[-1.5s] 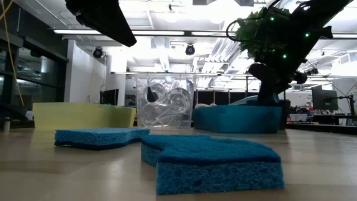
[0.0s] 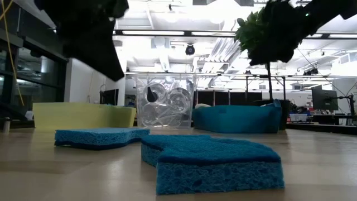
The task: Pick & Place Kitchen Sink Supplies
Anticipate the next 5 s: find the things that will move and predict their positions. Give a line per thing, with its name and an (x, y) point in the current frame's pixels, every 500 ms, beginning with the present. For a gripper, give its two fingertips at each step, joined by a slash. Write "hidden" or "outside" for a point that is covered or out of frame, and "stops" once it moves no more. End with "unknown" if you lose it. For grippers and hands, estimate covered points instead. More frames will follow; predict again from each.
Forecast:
blue sponge: (102, 137) (101, 136) (100, 135) (98, 132) (99, 133) (103, 127) (107, 133) (108, 135) (108, 135) (118, 136) (126, 137)
robot's left gripper: (119, 78)/(123, 76) (119, 108)/(125, 104) (101, 134)/(109, 133) (103, 134)/(107, 133) (106, 133)/(106, 133) (111, 113)/(111, 113) (115, 105)/(115, 105) (115, 105)/(115, 105) (98, 113)/(110, 114) (93, 129)/(113, 127) (99, 130)/(119, 126)
robot's right gripper: (248, 60)/(250, 65) (265, 42)/(260, 49) (270, 43)/(264, 49) (270, 45)/(264, 50) (270, 45)/(264, 50) (270, 45)/(264, 50) (269, 44)/(264, 50) (246, 50)/(239, 59) (241, 65)/(233, 73) (243, 68)/(235, 76) (245, 72)/(237, 78)

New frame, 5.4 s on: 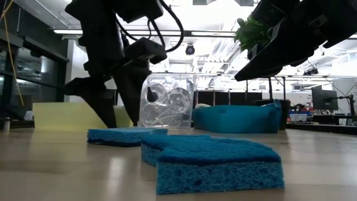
blue sponge: (127, 137) (126, 136) (124, 134) (122, 129) (106, 105) (96, 77) (103, 73) (100, 73) (97, 82) (96, 93) (96, 99)
robot's left gripper: (113, 128)/(134, 121) (113, 139)/(134, 134) (115, 143)/(123, 142) (120, 137)/(120, 137) (107, 104)/(107, 104) (94, 70)/(94, 70) (105, 70)/(105, 70) (98, 69)/(98, 69) (95, 77)/(95, 77) (96, 89)/(96, 89) (98, 100)/(98, 100)
robot's right gripper: (245, 72)/(237, 78) (245, 72)/(237, 79) (247, 76)/(239, 82) (246, 75)/(238, 81) (244, 76)/(237, 81) (244, 76)/(237, 81) (246, 79)/(239, 84) stops

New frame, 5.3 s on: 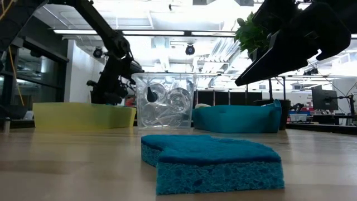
robot's left gripper: (94, 112)/(94, 112) (92, 115)/(93, 116) (88, 105)/(91, 108) (89, 92)/(94, 94) (101, 87)/(104, 88) (91, 71)/(94, 74) (85, 55)/(89, 56) (75, 40)/(79, 39) (76, 29)/(81, 27) (71, 44)/(76, 42) (72, 44)/(77, 42)
robot's right gripper: (243, 80)/(237, 84) (240, 82)/(234, 86) (240, 82)/(235, 86) (241, 82)/(235, 86) (241, 83)/(235, 87) (247, 70)/(236, 77) (237, 61)/(222, 69) (209, 54)/(197, 62) (214, 71)/(198, 80) (206, 112)/(191, 115) (203, 134)/(191, 135)

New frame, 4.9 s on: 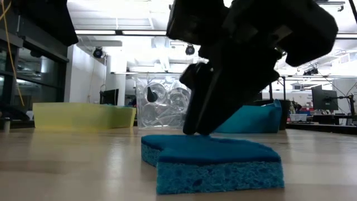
blue sponge: (211, 162) (213, 162) (216, 162) (217, 156) (209, 152) (167, 92) (144, 61) (137, 51) (135, 54) (134, 56) (133, 56)
robot's left gripper: (72, 44)/(77, 42) (72, 44)/(77, 41) (72, 44)/(77, 41) (72, 44)/(77, 41) (72, 44)/(78, 41) (72, 52)/(78, 50) (96, 40)/(102, 36) (118, 20)/(123, 14) (135, 34)/(141, 27) (138, 32)/(140, 29) (138, 31)/(139, 31)
robot's right gripper: (200, 130)/(188, 130) (201, 135)/(192, 136) (205, 144)/(194, 146) (201, 144)/(197, 145) (193, 135)/(193, 135) (179, 72)/(179, 72) (166, 43)/(166, 43) (162, 38)/(162, 38) (157, 34)/(157, 34) stops

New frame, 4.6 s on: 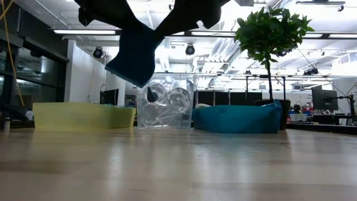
blue sponge: (134, 56) (133, 56) (132, 54) (119, 53) (93, 60) (84, 72) (80, 86) (79, 97) (84, 102) (87, 104) hidden
robot's left gripper: (139, 31)/(139, 30) (138, 31)/(139, 31) (136, 32)/(136, 32) (128, 28)/(128, 28) (103, 39)/(103, 39) (90, 59)/(90, 59) (84, 69)/(84, 69) (90, 87)/(91, 87) (93, 92)/(94, 94) (93, 88)/(101, 95) (102, 75)/(110, 80)
robot's right gripper: (156, 35)/(156, 35) (154, 34)/(155, 34) (189, 30)/(189, 31) (215, 77)/(212, 76) (214, 81)/(211, 80) (212, 80)/(210, 79) (212, 79)/(209, 79) (212, 79)/(209, 79) (212, 79)/(209, 79) (216, 83)/(212, 82) (221, 73)/(218, 72)

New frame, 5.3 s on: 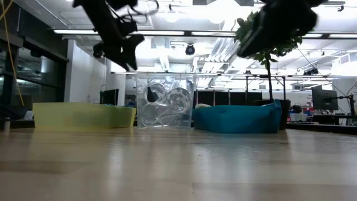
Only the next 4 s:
robot's left gripper: (127, 69)/(135, 70) (130, 55)/(130, 46) (112, 45)/(107, 34) (102, 43)/(96, 34) (94, 53)/(87, 46) (93, 55)/(87, 46) (95, 57)/(92, 52) (96, 58)/(94, 55) (96, 58)/(94, 55)
robot's right gripper: (238, 57)/(234, 55) (280, 60)/(274, 67) (274, 54)/(267, 63) (267, 43)/(259, 54) (268, 42)/(261, 55) (275, 73)/(272, 82) (271, 74)/(270, 78) stops

